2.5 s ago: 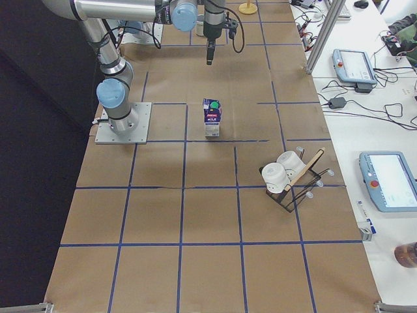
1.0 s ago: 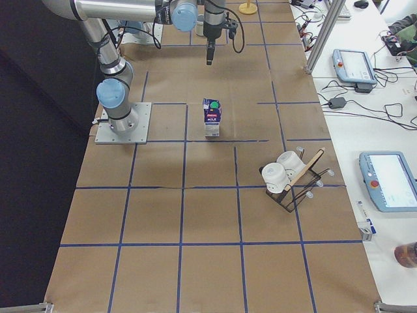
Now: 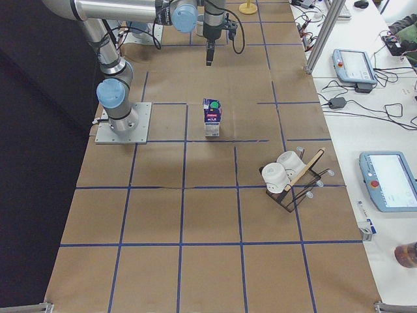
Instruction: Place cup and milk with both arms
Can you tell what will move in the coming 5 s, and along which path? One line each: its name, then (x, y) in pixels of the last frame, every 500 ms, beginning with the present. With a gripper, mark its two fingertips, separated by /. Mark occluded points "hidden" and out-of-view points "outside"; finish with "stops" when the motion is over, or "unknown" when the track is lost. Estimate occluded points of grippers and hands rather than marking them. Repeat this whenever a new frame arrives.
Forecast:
white mug: (203, 27) (203, 27) (203, 27) (203, 27) (203, 25) (204, 22) (204, 18) (211, 21) (227, 34) (241, 46) (243, 51)
robot's left gripper: outside (208, 1)/(205, 9) (206, 7)/(203, 14) (204, 13)/(202, 20) (204, 18)/(202, 23) (203, 21)/(203, 22) (207, 18)/(207, 19) (218, 15)/(218, 16) (232, 27)/(232, 27) (242, 39)/(242, 40) (242, 44)/(242, 44)

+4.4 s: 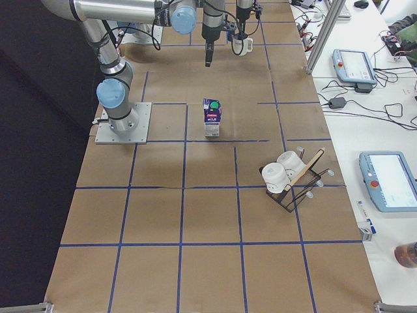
white mug: (241, 45) (243, 50) (245, 55) (246, 58) stops
robot's left gripper: (241, 38)/(241, 38) (242, 43)/(242, 44) (244, 47)/(244, 47) (247, 51)/(247, 52) (247, 50)/(247, 53) (243, 38)/(242, 47) (231, 15)/(229, 24) outside/(206, 3) outside stops
robot's right gripper: (208, 53)/(207, 66) (208, 53)/(207, 66) (208, 53)/(207, 66) (208, 53)/(207, 66) (207, 55)/(206, 68) (207, 56)/(205, 69) (207, 57)/(206, 69) (211, 65)/(211, 79) (209, 84)/(210, 99) (211, 92)/(212, 106) (210, 95)/(212, 109)

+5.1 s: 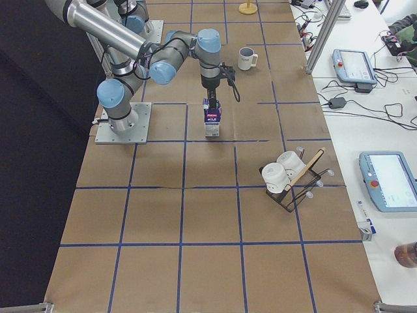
blue and white milk carton: (212, 118) (212, 118) (212, 118) (217, 114) (224, 106) (238, 85) (243, 74) (249, 63) (252, 57) (251, 60) (250, 60)
robot's right gripper: (210, 96)/(212, 110) (207, 100)/(208, 115) (207, 104)/(207, 117) (209, 108)/(210, 114) (218, 99)/(219, 104) (236, 74)/(236, 80) (255, 46)/(256, 50) (252, 44)/(252, 48) (251, 48)/(251, 52) (249, 51)/(250, 55) (251, 40)/(252, 51)

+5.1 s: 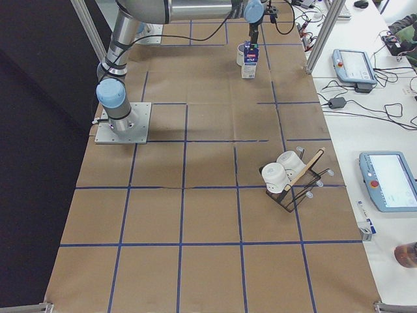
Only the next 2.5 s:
robot's right gripper: (251, 38)/(251, 49) (237, 40)/(239, 52) (215, 48)/(215, 61) (212, 48)/(210, 62) (214, 47)/(213, 60) (215, 47)/(213, 60)

